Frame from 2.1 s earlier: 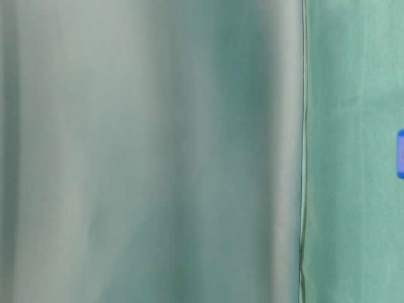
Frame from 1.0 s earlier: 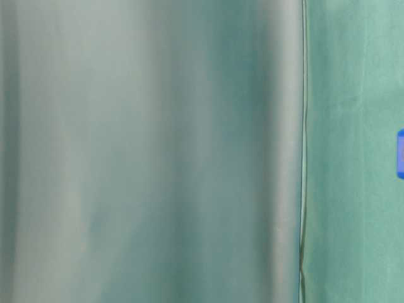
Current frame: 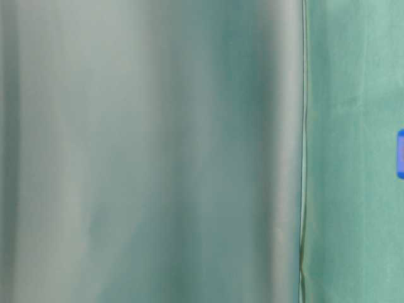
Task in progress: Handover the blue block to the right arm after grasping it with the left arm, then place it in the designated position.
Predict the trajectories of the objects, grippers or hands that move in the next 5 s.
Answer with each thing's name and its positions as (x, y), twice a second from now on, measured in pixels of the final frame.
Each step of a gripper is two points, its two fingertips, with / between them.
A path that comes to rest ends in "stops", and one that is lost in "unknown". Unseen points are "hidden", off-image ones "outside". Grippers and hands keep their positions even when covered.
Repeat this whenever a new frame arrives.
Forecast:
left gripper: outside (82, 225)/(100, 215) (105, 170)/(116, 168) (158, 175)/(151, 170) (183, 180)/(178, 171) (187, 181)/(182, 171) (186, 180)/(182, 170) (202, 176)/(199, 166) (275, 167)/(273, 159) (348, 158)/(347, 152) (403, 154)/(403, 149)

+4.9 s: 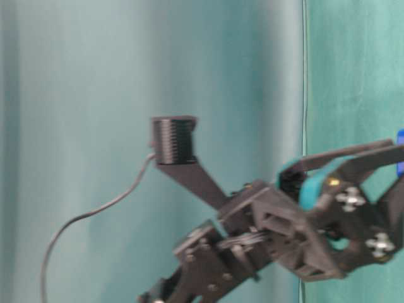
blue block: (401, 154) (401, 154) (400, 154) (398, 156) (298, 165) (174, 183) (87, 200) stops
left gripper: (403, 151)/(403, 147) (403, 163)/(403, 154) (403, 151)/(403, 146) (403, 151)/(403, 147) (323, 148)/(316, 144) (191, 166)/(185, 162) (97, 181)/(92, 179) stops

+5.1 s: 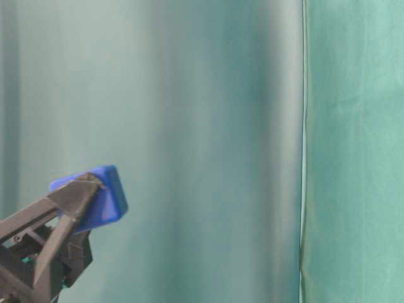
blue block: (89, 199) (49, 208) (27, 219) (27, 219) (29, 220) (31, 221) (33, 221) stops
left gripper: (98, 181)/(94, 178) (43, 187)/(56, 186) (8, 200)/(30, 197) (8, 200)/(31, 197) (11, 200)/(34, 198) (14, 201)/(36, 198) (16, 201)/(38, 198) stops

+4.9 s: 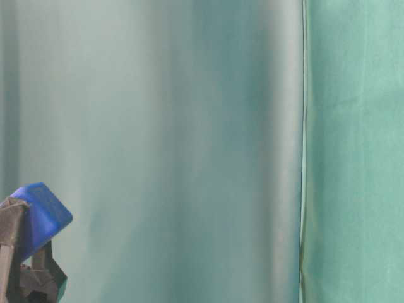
blue block: (35, 222) (35, 222) (36, 223) (36, 223) (37, 223) (25, 222) (28, 222) (29, 222) (29, 222) (29, 222) (31, 193)
left gripper: (19, 201)/(40, 198) (20, 202)/(40, 199) (22, 202)/(42, 199) (22, 202)/(42, 199) (23, 203)/(43, 199) (21, 203)/(42, 201) (24, 203)/(45, 201) (26, 204)/(48, 200) (26, 206)/(53, 198) (25, 206)/(56, 198) (26, 207)/(58, 197)
right gripper: outside outside outside (63, 92)/(0, 108) (60, 194)/(0, 210) (60, 240)/(0, 256) (70, 237)/(10, 254) (71, 237)/(14, 254) (71, 237)/(14, 254) (71, 237)/(14, 254) (75, 207)/(14, 223)

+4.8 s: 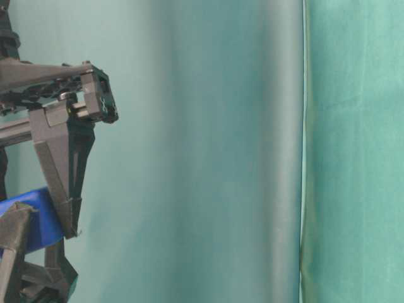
blue block: (29, 222) (34, 156) (36, 128) (39, 111) (41, 94) (42, 90) (44, 90) (46, 89) (54, 86) (86, 72) (112, 64)
left gripper: (25, 206)/(56, 198) (28, 207)/(60, 197) (31, 208)/(62, 197) (34, 208)/(64, 198) (37, 209)/(65, 198) stops
right gripper: (71, 237)/(14, 254) (80, 169)/(15, 184) (75, 143)/(29, 154) (66, 128)/(46, 135) (57, 113)/(63, 116) (56, 109)/(67, 112) (58, 109)/(69, 112) (60, 109)/(70, 111) (69, 105)/(78, 108) (104, 89)/(106, 91) (133, 79)/(128, 82)

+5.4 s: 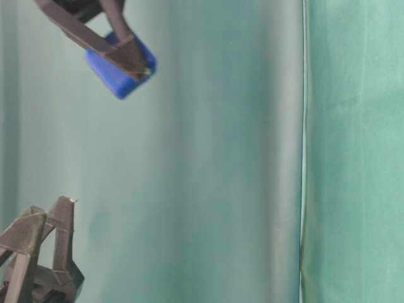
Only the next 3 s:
blue block: (121, 63) (217, 96) (323, 134) (378, 157) (390, 166) hidden hidden
right gripper: (143, 77)/(136, 83) (245, 105)/(232, 109) (355, 142)/(342, 146) (403, 165)/(396, 169) (403, 172)/(403, 177) (403, 179)/(403, 184) (403, 184)/(403, 190)

